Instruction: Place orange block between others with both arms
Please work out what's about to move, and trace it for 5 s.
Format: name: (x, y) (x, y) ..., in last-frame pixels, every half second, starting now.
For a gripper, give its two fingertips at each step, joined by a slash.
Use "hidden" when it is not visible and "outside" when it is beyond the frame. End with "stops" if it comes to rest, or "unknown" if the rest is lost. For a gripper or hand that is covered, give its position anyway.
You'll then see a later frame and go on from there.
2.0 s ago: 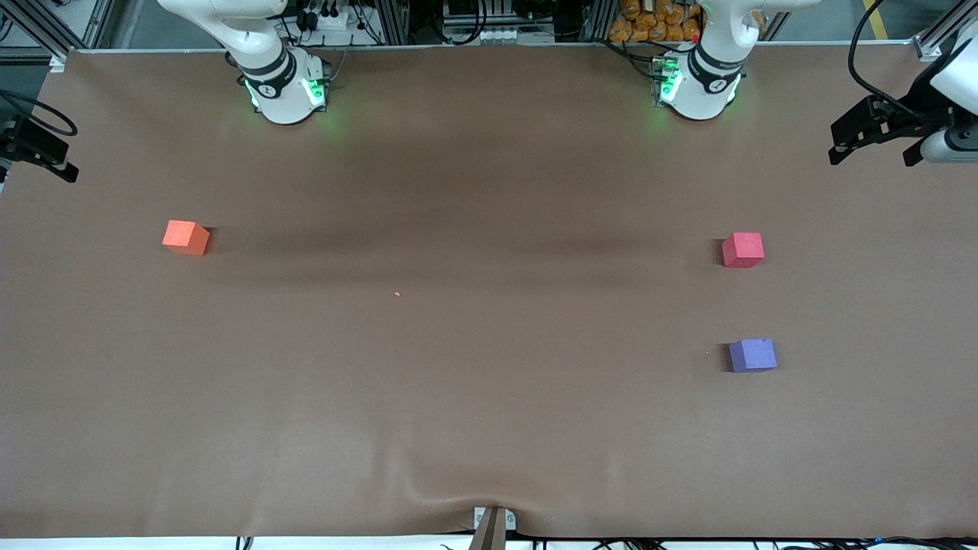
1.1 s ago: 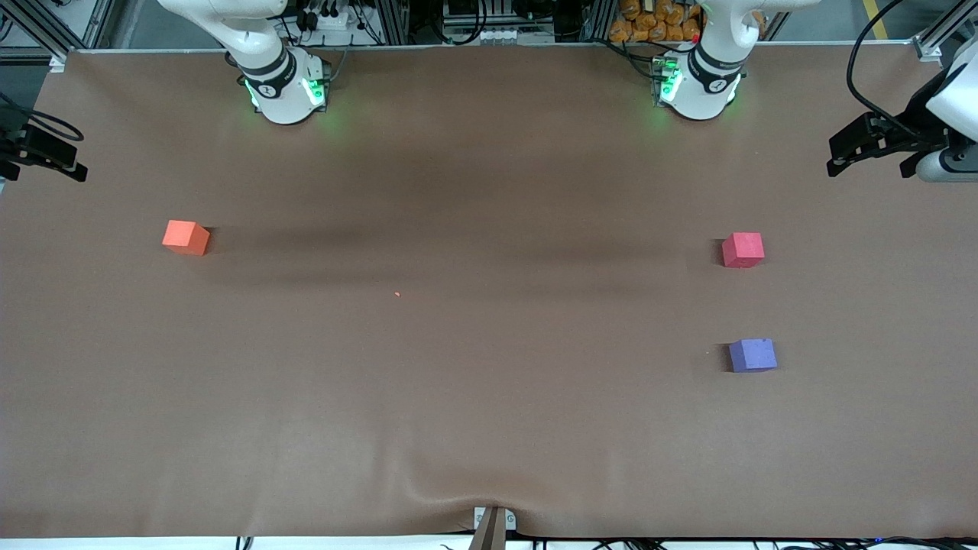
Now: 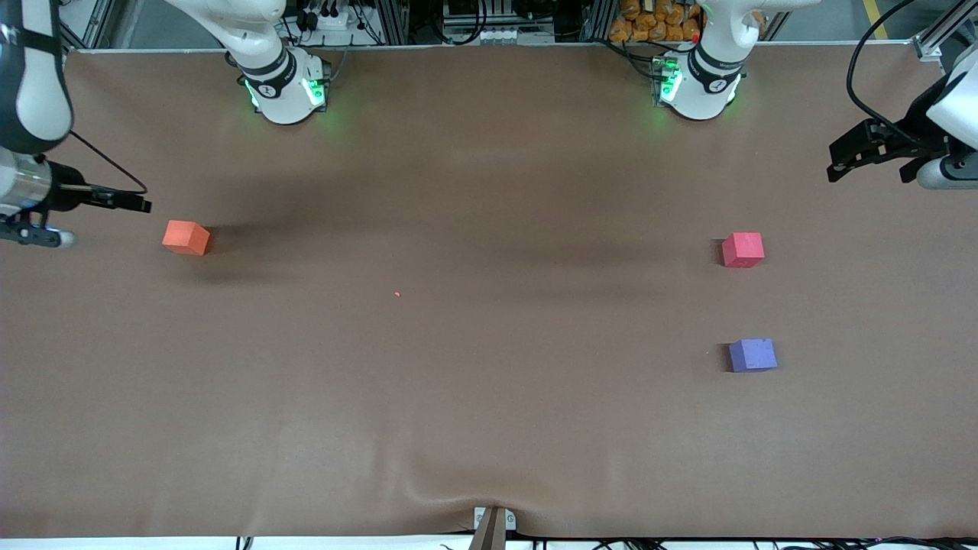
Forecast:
orange block: (186, 237) (187, 237) (187, 238) (188, 238) (188, 238) (185, 237) (181, 242) (255, 276) (348, 289) (408, 284) (448, 281)
robot's left gripper: (832, 177)/(899, 177) (837, 178)/(904, 177) (836, 178)/(903, 177) (832, 178)/(898, 178) (822, 190)/(886, 190) (811, 212)/(874, 213) (805, 209)/(870, 212) (810, 204)/(875, 207) (824, 191)/(890, 192) (829, 176)/(897, 177) (824, 176)/(892, 177)
robot's right gripper: (105, 200)/(146, 207) (122, 219)/(159, 221) (139, 235)/(174, 235) (149, 237)/(184, 236) (158, 236)/(191, 235) (169, 235)/(190, 235) (167, 239)/(186, 235) (235, 280)/(255, 268) (330, 299)/(348, 282) (414, 268)/(434, 253) (470, 265)/(491, 255)

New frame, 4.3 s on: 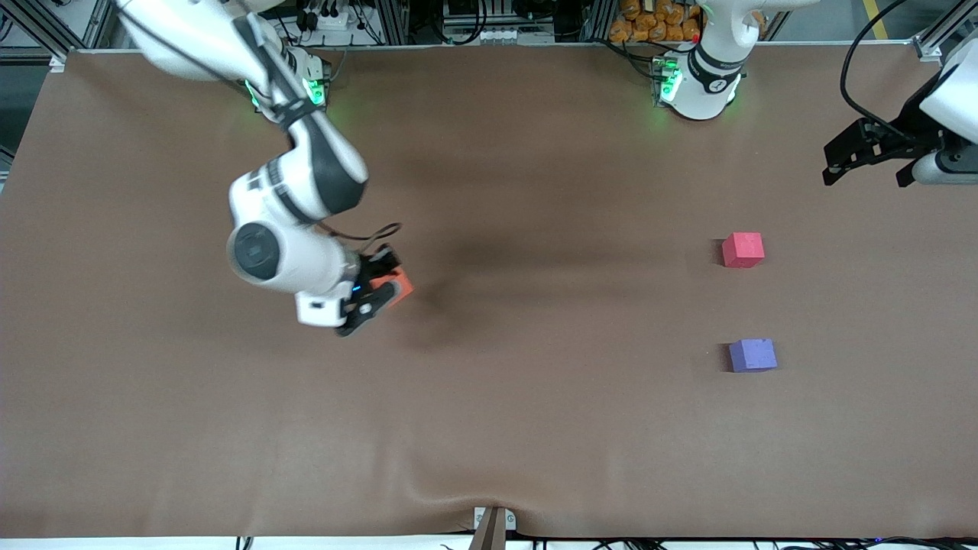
orange block: (391, 286) (431, 282) (470, 279) (509, 277) stops
robot's left gripper: (828, 181)/(895, 182) (828, 176)/(896, 177) (820, 177)/(887, 179) (809, 178)/(875, 181) (719, 191)/(781, 199) (680, 219)/(738, 227) (615, 249)/(666, 253) (530, 263)/(578, 260) (487, 277)/(529, 271) (485, 285)/(525, 280) (485, 284)/(526, 281)
robot's right gripper: (375, 288)/(394, 272) (453, 259)/(474, 246) (477, 272)/(499, 265) (495, 268)/(518, 265) (497, 270)/(524, 268) (488, 269)/(528, 266) (449, 283)/(494, 282) (389, 307)/(435, 300) (336, 334)/(383, 323) (297, 353)/(343, 336) (253, 372)/(297, 351)

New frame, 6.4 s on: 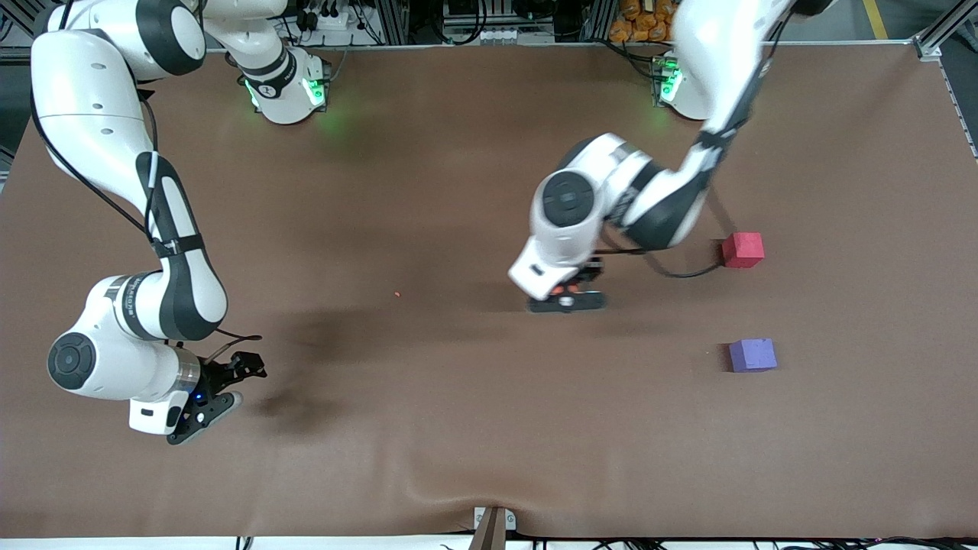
orange block: (556, 280) (643, 281) (700, 267) (737, 260) (750, 275) (754, 293) (751, 298) stops
robot's left gripper: (543, 283)/(570, 282) (639, 281)/(669, 281) (688, 264)/(719, 263) (734, 259)/(764, 259) (737, 275)/(763, 275) (746, 294)/(770, 295) (745, 298)/(768, 299) (745, 303)/(767, 303) (742, 305)/(764, 305) (739, 306)/(764, 306) (747, 321)/(788, 321)
robot's right gripper: (224, 401)/(261, 374) (235, 396)/(270, 370) (265, 369)/(304, 348) (245, 325)/(285, 309) (215, 267)/(260, 260) (103, 216)/(160, 215) (50, 169)/(115, 170) (26, 165)/(90, 172) (18, 186)/(82, 191) (33, 202)/(98, 204) (23, 204)/(87, 208)

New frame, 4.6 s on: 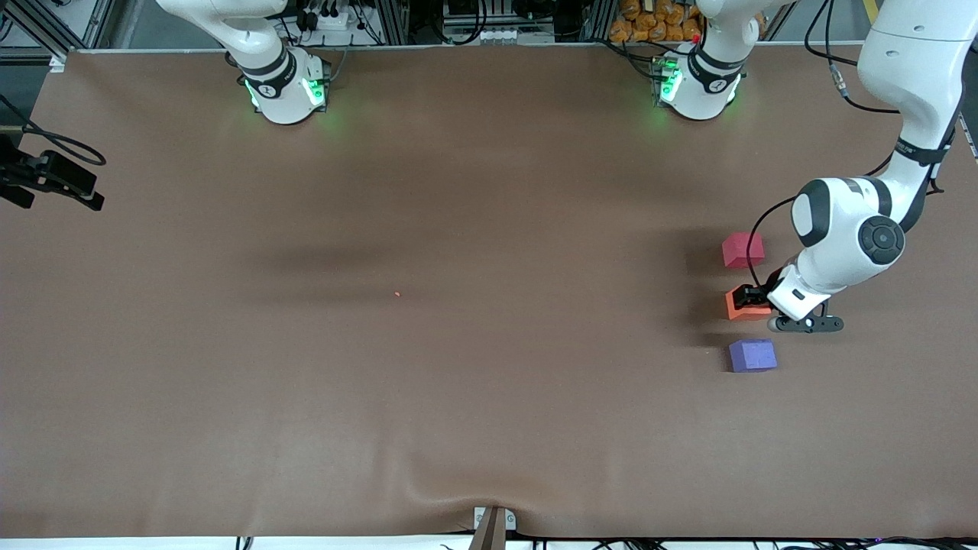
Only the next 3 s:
robot's left gripper: (738, 307)/(767, 307) (749, 323)/(790, 324) (783, 318)/(835, 319) (828, 289)/(890, 292) (859, 211)/(932, 209) (861, 193)/(933, 189) (861, 189)/(931, 185)

